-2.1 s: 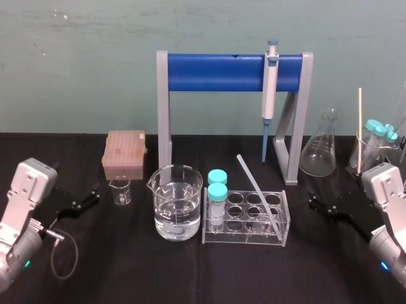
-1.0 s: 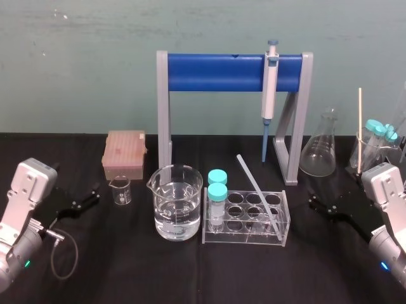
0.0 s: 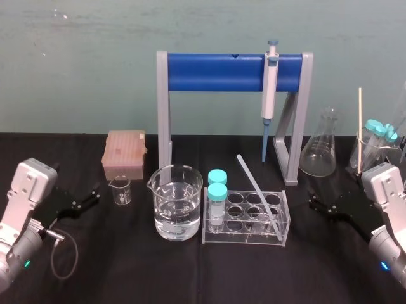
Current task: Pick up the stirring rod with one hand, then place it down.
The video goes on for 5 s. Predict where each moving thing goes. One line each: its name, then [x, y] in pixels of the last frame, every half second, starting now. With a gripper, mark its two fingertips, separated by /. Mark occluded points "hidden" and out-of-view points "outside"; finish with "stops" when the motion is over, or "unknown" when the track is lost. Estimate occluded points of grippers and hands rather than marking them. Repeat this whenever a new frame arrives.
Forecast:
translucent white stirring rod: [259, 198] [259, 198] [259, 198] [259, 198] [259, 198] [259, 198] [259, 198] [260, 197] [262, 195] [275, 168] [289, 116]
robot's right gripper: [308, 190]/[343, 172] [308, 188]/[343, 170] [276, 181]/[307, 157] [244, 181]/[270, 155] [232, 188]/[254, 165] [231, 187]/[253, 165] [234, 183]/[249, 168] [241, 179]/[246, 173] [244, 177]/[246, 175] [262, 143]/[264, 141] [280, 87]/[283, 85]

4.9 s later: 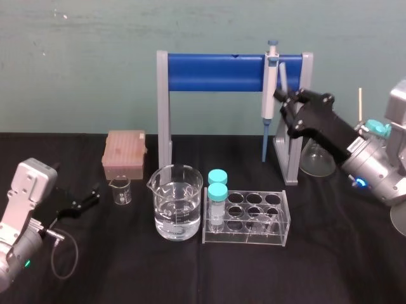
translucent white stirring rod: [286, 111] [303, 132] [307, 138] stops
robot's right gripper: [276, 91]/[278, 89] [296, 110]/[299, 108] [301, 115]/[304, 114] stops

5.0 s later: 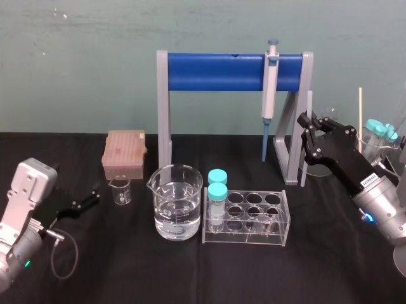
translucent white stirring rod: [306, 139] [306, 139] [298, 146] [286, 156] [277, 167] [268, 181] [265, 190] [263, 193] [261, 196] stops
robot's right gripper: [300, 116]/[303, 115] [300, 116]/[303, 115] [292, 122]/[295, 120] [278, 133]/[280, 131] [268, 145]/[270, 143] [257, 160]/[259, 158] [251, 172]/[252, 170] [251, 172]/[253, 169] [244, 175]/[255, 162] [239, 181]/[260, 157] [280, 117]/[312, 103]

